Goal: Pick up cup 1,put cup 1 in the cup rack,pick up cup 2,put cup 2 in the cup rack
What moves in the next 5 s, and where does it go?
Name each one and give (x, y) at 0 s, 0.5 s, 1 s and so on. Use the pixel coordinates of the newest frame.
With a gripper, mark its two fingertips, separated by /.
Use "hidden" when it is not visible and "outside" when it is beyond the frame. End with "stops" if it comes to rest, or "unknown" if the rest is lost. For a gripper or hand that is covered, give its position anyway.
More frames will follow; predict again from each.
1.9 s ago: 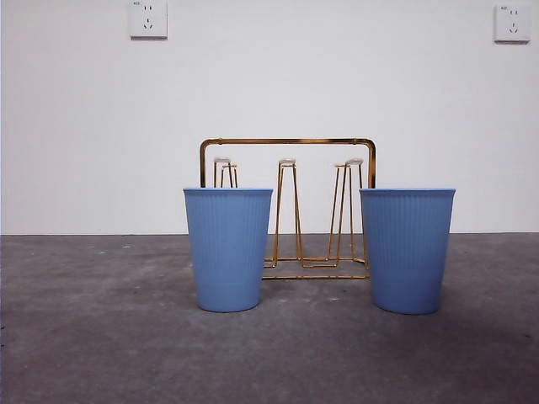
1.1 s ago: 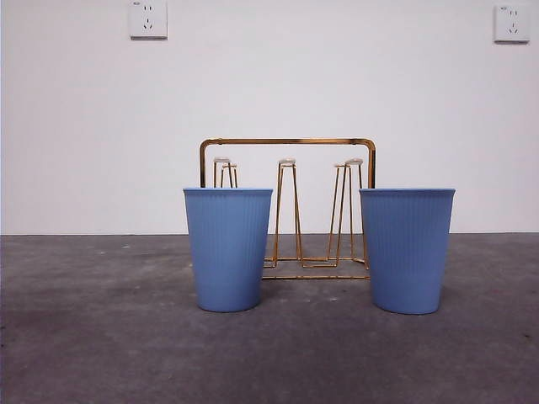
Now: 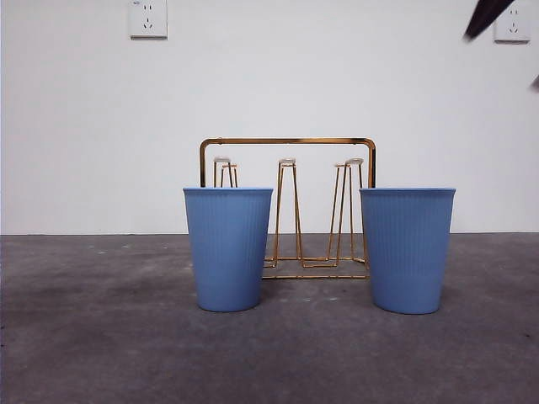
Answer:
right gripper: (466, 40)/(531, 88) (395, 176)/(460, 192) (427, 215)/(450, 221) outside outside outside outside outside outside outside outside

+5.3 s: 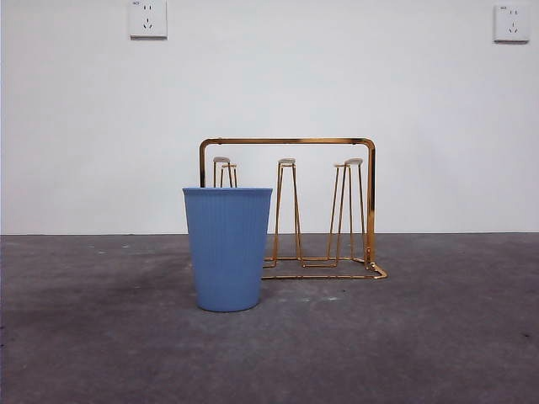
blue ribbed cup: hidden hidden hidden hidden (339, 135) (353, 171) (356, 180) (360, 186) (358, 202) stops
left gripper: outside outside outside outside (311, 142)/(359, 120) (326, 176)/(375, 161) (331, 183)/(379, 172) (335, 182)/(385, 173) (334, 181)/(393, 171) (326, 162)/(383, 149) outside

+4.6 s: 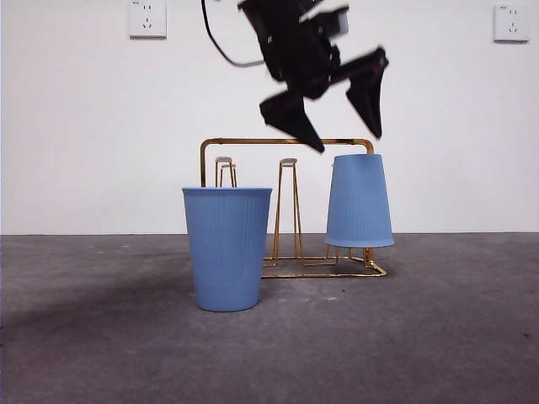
blue ribbed cup: (227, 247) (227, 247) (227, 247) (227, 247) (221, 238) (217, 231) hidden hidden hidden hidden hidden
right gripper: outside outside (324, 7)/(355, 41) (246, 154)/(285, 173) (246, 203)/(266, 212) (253, 219)/(259, 223) outside outside outside outside outside

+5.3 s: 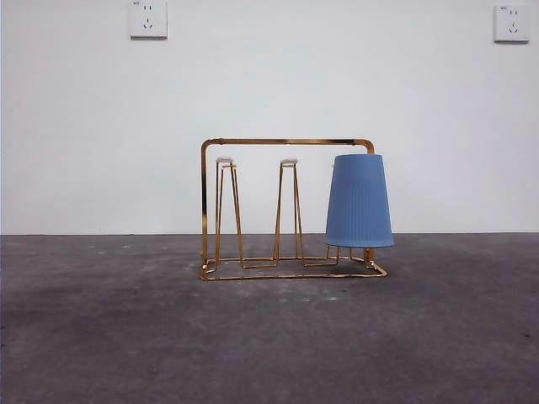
blue ribbed cup: hidden hidden hidden hidden hidden (189, 3) (196, 78) (199, 109) (207, 143) (214, 160) (219, 185)
left gripper: outside outside outside outside outside outside (169, 90)/(220, 69) (173, 121)/(222, 102) (181, 152)/(229, 136) (189, 170)/(236, 155) (194, 194)/(241, 179)

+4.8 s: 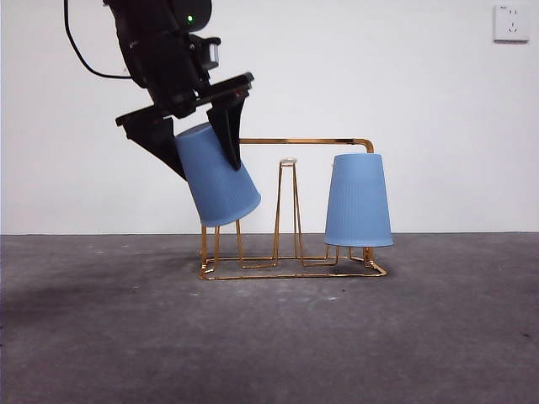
blue ribbed cup: (216, 176) (222, 197) (226, 201) (229, 204) (228, 204) (225, 203) stops
left gripper: (191, 185)/(238, 170) (197, 205)/(244, 191) (201, 209)/(247, 196) (205, 213)/(252, 196) (195, 215)/(258, 198) (186, 177)/(250, 157) (170, 128)/(235, 106) (135, 60)/(202, 32) outside outside outside

